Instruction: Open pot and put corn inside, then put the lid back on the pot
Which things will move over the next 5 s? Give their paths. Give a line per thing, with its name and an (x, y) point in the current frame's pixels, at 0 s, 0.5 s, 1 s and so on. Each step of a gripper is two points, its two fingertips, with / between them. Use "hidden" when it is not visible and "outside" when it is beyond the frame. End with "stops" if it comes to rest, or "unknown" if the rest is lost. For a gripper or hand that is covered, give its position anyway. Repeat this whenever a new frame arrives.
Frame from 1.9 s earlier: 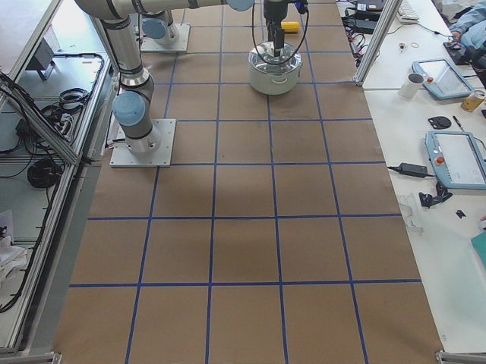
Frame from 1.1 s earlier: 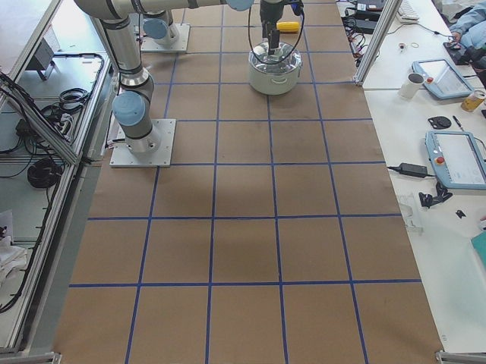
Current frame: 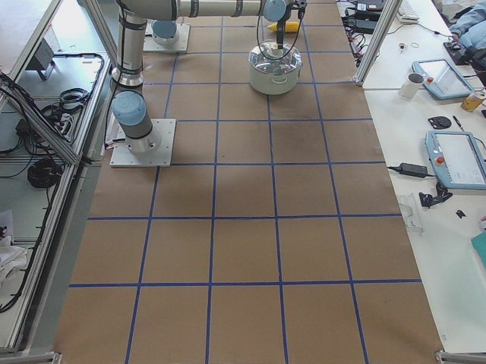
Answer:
yellow corn cob: (284, 27) (284, 27) (284, 27) (284, 24) (284, 17) (285, 10) hidden hidden hidden hidden hidden
robot's left gripper: (282, 5)/(285, 13) (285, 22)/(289, 30) (286, 29)/(288, 35) (285, 28)/(287, 32) (285, 17)/(287, 21) (286, 16)/(287, 19) (286, 17)/(288, 21) stops
robot's right gripper: (282, 36)/(280, 49) (280, 40)/(278, 53) (280, 43)/(277, 55) (279, 45)/(277, 57) (277, 48)/(275, 59) (278, 49)/(277, 57) (279, 48)/(278, 57) (279, 47)/(277, 57) (278, 49)/(278, 56) (279, 48)/(278, 54) (281, 42)/(282, 49)

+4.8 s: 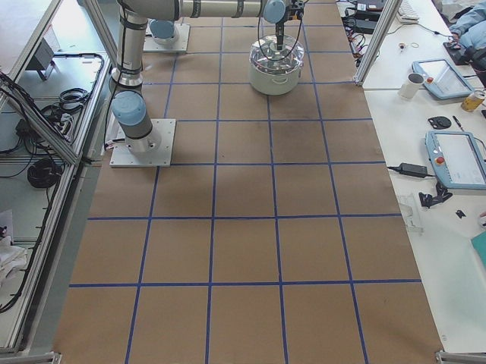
glass pot lid: (277, 51) (280, 61) (282, 74) (281, 88) (279, 90) (278, 91) (278, 91) (277, 91) (277, 84) (278, 69) (279, 57)
yellow corn cob: hidden hidden (285, 25) (278, 37) (275, 48) (272, 58) (274, 62) (275, 66) stops
robot's left gripper: (287, 20)/(289, 23) (290, 20)/(291, 23) (290, 25)/(292, 28) (284, 39)/(286, 43) (280, 52)/(282, 56) (278, 62)/(280, 65) (278, 61)/(280, 65) (274, 47)/(279, 57) (277, 33)/(280, 42) (276, 5)/(278, 14) outside
robot's right gripper: (279, 44)/(280, 50) (282, 44)/(284, 52) (285, 61)/(288, 69) (283, 77)/(287, 86) (282, 79)/(285, 87) (281, 78)/(284, 86) (281, 78)/(284, 87) (280, 78)/(284, 86) (280, 74)/(283, 82) (279, 57)/(280, 65) (282, 43)/(282, 50)

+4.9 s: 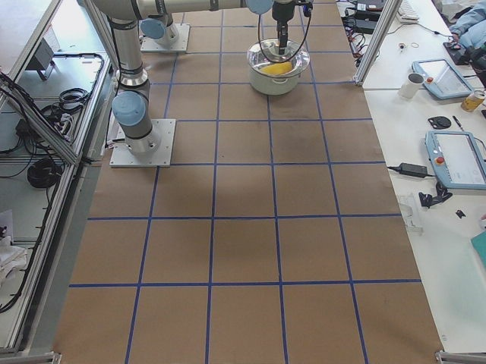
glass pot lid: (279, 58) (279, 53) (279, 47) (278, 48) (277, 51) (276, 54) stops
robot's right gripper: (281, 47)/(282, 54) (281, 36)/(281, 43) (281, 37)/(280, 44) (281, 43)/(281, 50) (281, 44)/(280, 51) (279, 46)/(278, 53) (278, 47)/(278, 54) (278, 47)/(278, 54) (277, 48)/(277, 55) (278, 48)/(278, 55) (281, 40)/(281, 51)

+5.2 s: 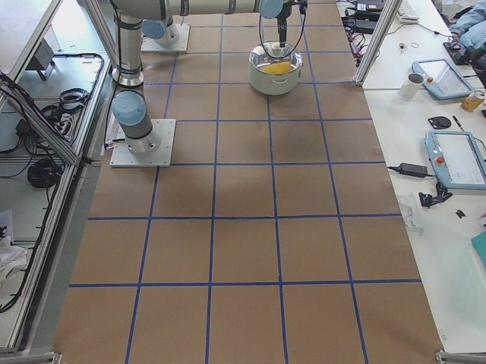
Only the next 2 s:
robot's right gripper: (282, 36)/(283, 47) (268, 36)/(272, 49) (262, 35)/(265, 51) stops

